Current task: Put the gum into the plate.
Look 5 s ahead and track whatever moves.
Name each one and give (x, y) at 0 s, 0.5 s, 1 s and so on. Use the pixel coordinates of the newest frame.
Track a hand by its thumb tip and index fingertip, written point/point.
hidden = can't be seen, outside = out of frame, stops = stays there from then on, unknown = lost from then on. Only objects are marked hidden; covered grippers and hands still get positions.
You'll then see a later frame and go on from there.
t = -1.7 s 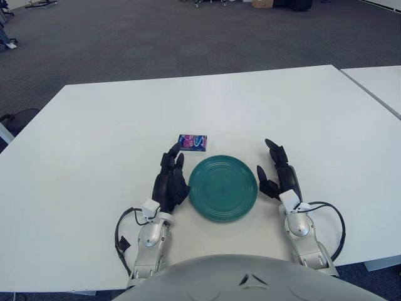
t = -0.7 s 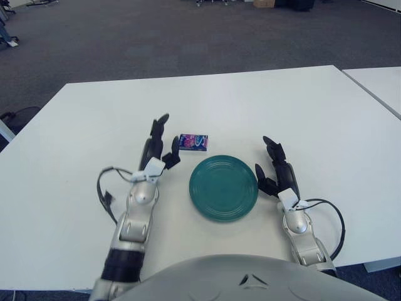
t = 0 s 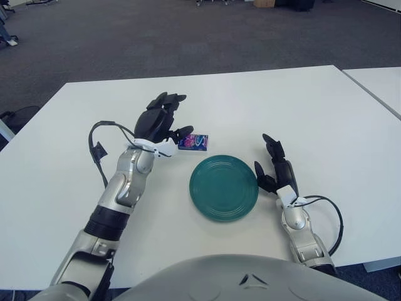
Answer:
blue and pink gum pack: (192, 142) (192, 142) (192, 142) (192, 142) (192, 142) (192, 142) (191, 140) (190, 136) stops
left robot hand: (192, 128)/(186, 97) (194, 138)/(195, 107) (196, 149)/(203, 117) (197, 152)/(204, 123) (199, 152)/(204, 125) (196, 154)/(199, 130) (193, 151)/(198, 129) (190, 146)/(197, 128) stops

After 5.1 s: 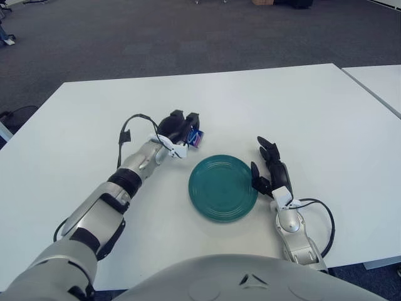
blue and pink gum pack: (190, 135) (184, 108) (194, 108) (203, 128) (212, 147) (219, 164) (219, 169) (221, 173) (220, 178) (222, 183) (231, 187)
left robot hand: (187, 145)/(197, 127) (179, 120)/(191, 99) (188, 121)/(202, 97) (196, 140)/(214, 118) (205, 159)/(225, 140) (212, 176)/(234, 158) (212, 180)/(234, 162) (214, 183)/(236, 166) (212, 187)/(234, 170) (212, 190)/(234, 173) (221, 194)/(239, 169)
right robot hand: (253, 162)/(258, 137) (253, 162)/(258, 137) (252, 163)/(257, 137) (253, 161)/(258, 136) (254, 160)/(259, 136) (256, 158)/(260, 135) (258, 156)/(263, 134) stops

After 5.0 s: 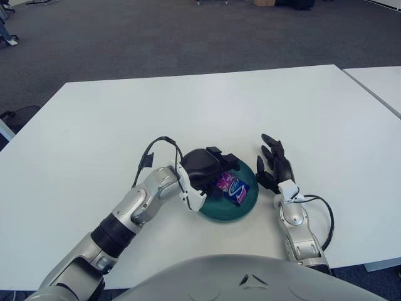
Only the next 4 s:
left robot hand: (221, 194)/(239, 169) (224, 194)/(241, 166) (224, 191)/(239, 159) (199, 172)/(205, 148) (174, 153)/(170, 138) (172, 151)/(167, 138) (176, 153)/(172, 141) (180, 156)/(177, 144) (182, 156)/(178, 144)
right robot hand: (259, 156)/(262, 134) (259, 156)/(261, 134) (259, 156)/(262, 134) (258, 157)/(262, 136) (257, 158)/(262, 137) (255, 162)/(262, 139) (253, 166)/(261, 141) (251, 170)/(261, 144) (251, 170)/(261, 144)

